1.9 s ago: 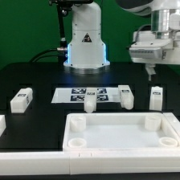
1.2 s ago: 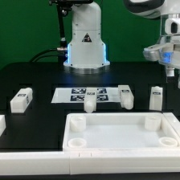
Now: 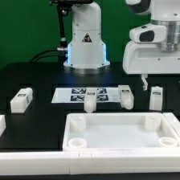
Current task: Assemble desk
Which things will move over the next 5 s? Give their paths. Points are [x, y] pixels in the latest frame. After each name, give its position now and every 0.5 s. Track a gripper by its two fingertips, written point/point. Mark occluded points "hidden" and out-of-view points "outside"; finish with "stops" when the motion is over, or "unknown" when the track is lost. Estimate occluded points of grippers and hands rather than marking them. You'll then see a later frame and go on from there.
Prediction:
white table leg: [156, 98] [156, 98] [156, 98] [156, 98] [156, 98] [156, 98] [156, 98] [156, 98] [157, 81] [159, 75] [162, 74]
gripper: [151, 91]/[176, 91] [149, 91]/[176, 93] [148, 92]/[175, 92] [140, 95]/[167, 94] [146, 90]/[173, 92] [145, 95]/[171, 97] [143, 100]/[169, 103] [150, 101]/[161, 102] [150, 76]/[163, 76] [153, 74]/[166, 73] [157, 56]/[173, 54]

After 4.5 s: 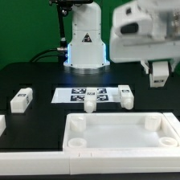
white table leg: [159, 75] [162, 74] [168, 84] [175, 88] [170, 97] [170, 98] [170, 103] [169, 108] [171, 112] [169, 112] [169, 112]
gripper: [153, 74]/[166, 73] [157, 56]/[173, 54] [161, 71]/[177, 69] [167, 71]/outside [163, 80]/[178, 78] [163, 82]/[178, 80] [160, 88]/[177, 86] [162, 92]/[178, 91] [165, 96]/outside [159, 97]/outside [153, 95]/outside

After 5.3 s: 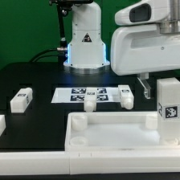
white table leg: [169, 112] [172, 112] [172, 112] [170, 112] [169, 113] [169, 113] [169, 113] [170, 113] [171, 113] [172, 114] [172, 114]
gripper: [155, 97]/outside [166, 95]/outside [168, 94]/outside [169, 95]/[178, 98] [164, 92]/outside [153, 93]/outside [154, 94]/outside [164, 92]/outside [161, 91]/[178, 92] [163, 90]/[174, 93] [172, 89]/[174, 93]

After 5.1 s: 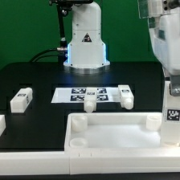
gripper: [172, 89]/[175, 93] [163, 87]/outside [154, 92]/outside [165, 92]/outside [169, 92]/outside [173, 91]/outside [162, 90]/outside [165, 93]/outside [171, 92]/outside [178, 93]/outside [178, 93]/outside

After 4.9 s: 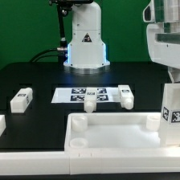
gripper: outside [162, 95]/outside [158, 96]/outside [167, 96]/outside [168, 95]/[178, 98] [168, 94]/[176, 99] [158, 94]/outside [158, 97]/outside [167, 96]/outside [167, 94]/[178, 98] [174, 94]/[178, 98]

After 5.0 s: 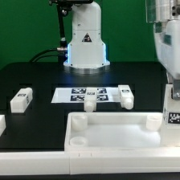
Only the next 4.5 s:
white table leg: [173, 116] [169, 116] [168, 116] stops
gripper: [174, 94]/[178, 98] [177, 94]/[176, 100] outside outside outside [169, 67]/outside [163, 64]/outside [144, 74]/[174, 73] [140, 75]/[169, 75] [119, 88]/[146, 88]

